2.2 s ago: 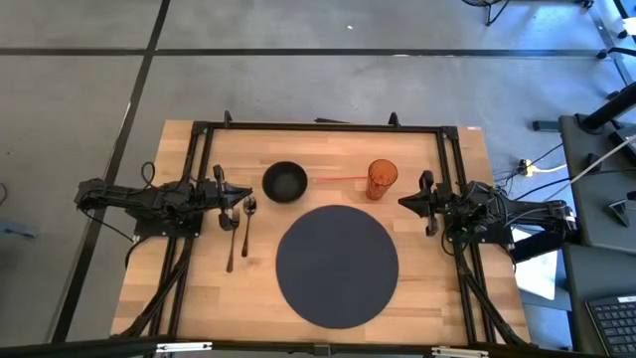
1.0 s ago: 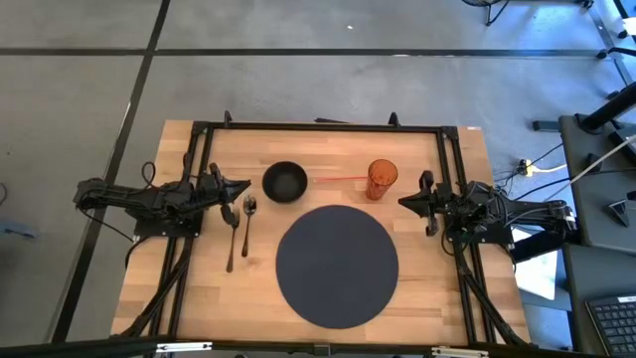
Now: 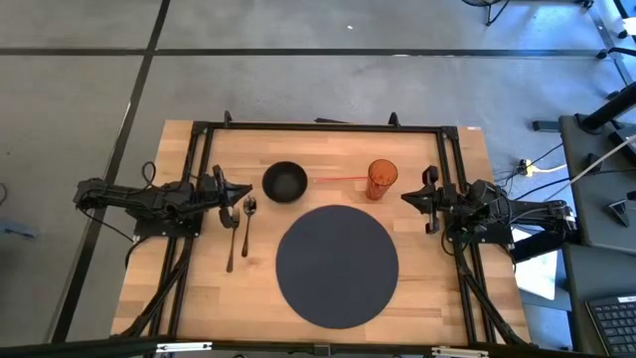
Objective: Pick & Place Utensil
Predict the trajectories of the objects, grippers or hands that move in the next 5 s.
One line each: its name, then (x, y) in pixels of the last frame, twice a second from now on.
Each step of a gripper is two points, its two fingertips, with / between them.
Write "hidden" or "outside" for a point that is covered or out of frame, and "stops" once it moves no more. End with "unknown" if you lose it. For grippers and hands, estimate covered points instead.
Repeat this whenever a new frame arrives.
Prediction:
black bowl: (285, 182) (285, 182) (285, 182) (285, 182) (285, 182) (285, 182) (285, 182) (285, 181) (287, 181) (298, 194) (319, 220)
robot's left gripper: (252, 188)/(252, 188) (250, 181)/(250, 181) (250, 181)/(250, 181) (255, 169)/(255, 169) (287, 193)/(287, 193) (283, 200)/(283, 203) (287, 199)/(288, 210) (289, 201)/(290, 208) (291, 202)/(291, 202) (295, 222)/(295, 222) (320, 247)/(320, 247)
robot's right gripper: (402, 197)/(402, 196) (404, 194)/(404, 193) (405, 191)/(405, 191) (405, 190)/(405, 190) (404, 189)/(404, 189) (412, 183)/(412, 183) (410, 186)/(410, 185) stops

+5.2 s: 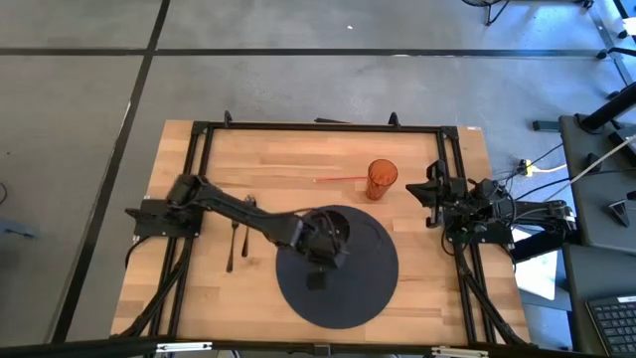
black bowl: (327, 231) (338, 252) (342, 262) stops
robot's left gripper: (329, 258)/(329, 258) (342, 285)/(342, 285) (341, 285)/(342, 291) (320, 228)/(321, 235) (308, 212)/(308, 212) (287, 200)/(287, 200) (259, 187)/(259, 187) (254, 188)/(254, 188) (253, 186)/(253, 186) (250, 175)/(250, 175) (253, 178)/(253, 178)
robot's right gripper: (407, 187)/(407, 186) (406, 187)/(406, 186) (405, 188)/(405, 188) (404, 190)/(404, 190) (402, 195)/(402, 194) (402, 195)/(402, 195) (402, 191)/(402, 191) (403, 189)/(403, 189) (413, 175)/(413, 175) (379, 152)/(379, 151) (331, 153)/(331, 151)

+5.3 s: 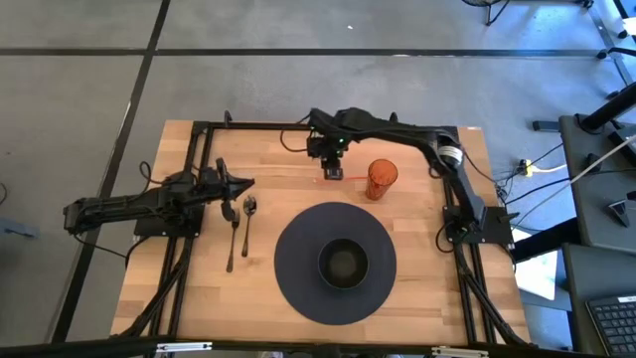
pink straw: (347, 178) (347, 178) (347, 178) (343, 175) (323, 159) (303, 143) (354, 147) (378, 156) (379, 167) (378, 172) (378, 172)
robot's right gripper: (322, 166)/(322, 157) (321, 181)/(320, 170) (322, 186)/(322, 176) (322, 180)/(322, 178) (303, 162)/(303, 162) (296, 126)/(296, 126) (362, 117)/(362, 117) (384, 134)/(384, 134) (380, 150)/(380, 150) (379, 158)/(380, 158) (380, 155)/(381, 149)

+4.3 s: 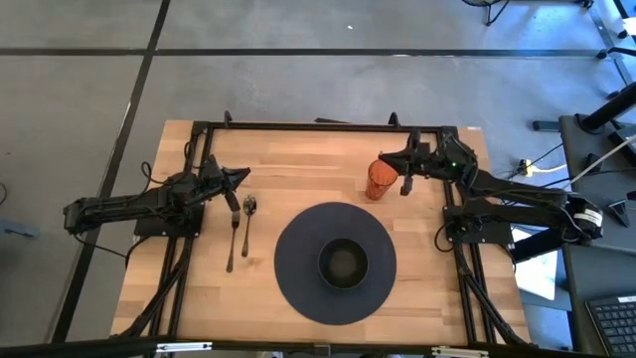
pink straw: (378, 171) (378, 173) (377, 169) (377, 163) (377, 163) (377, 163) (380, 162) (382, 168) (381, 187) (381, 205) (380, 208)
translucent red cup: (381, 179) (381, 179) (381, 179) (381, 179) (381, 179) (381, 179) (382, 177) (384, 183) (384, 202) (385, 220) (382, 223)
robot's right gripper: (380, 155)/(380, 155) (379, 162)/(379, 160) (380, 154)/(382, 142) (398, 177)/(399, 162) (385, 190)/(386, 176) (381, 191)/(382, 178) (381, 190)/(382, 184) (383, 190)/(383, 189) (389, 219)/(389, 218) (384, 233)/(384, 233) (380, 237)/(380, 230)

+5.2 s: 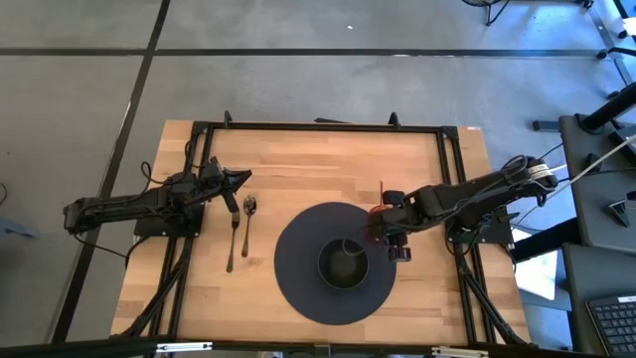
robot's left gripper: (251, 173)/(251, 173) (251, 173)/(251, 173) (251, 173)/(251, 173) (252, 174)/(252, 175) (252, 175)/(252, 175) (251, 173)/(251, 173) (252, 174)/(252, 175) (254, 180)/(254, 180) (254, 211)/(254, 211) (247, 231)/(251, 233) (245, 221)/(252, 225)
robot's right gripper: (383, 237)/(382, 228) (378, 204)/(378, 195) (386, 177)/(386, 176) (392, 169)/(392, 169) (392, 176)/(392, 176) (392, 177)/(392, 177) (403, 174)/(403, 174) (409, 174)/(409, 174) (405, 174)/(405, 174) (409, 164)/(409, 164) (405, 171)/(405, 170)

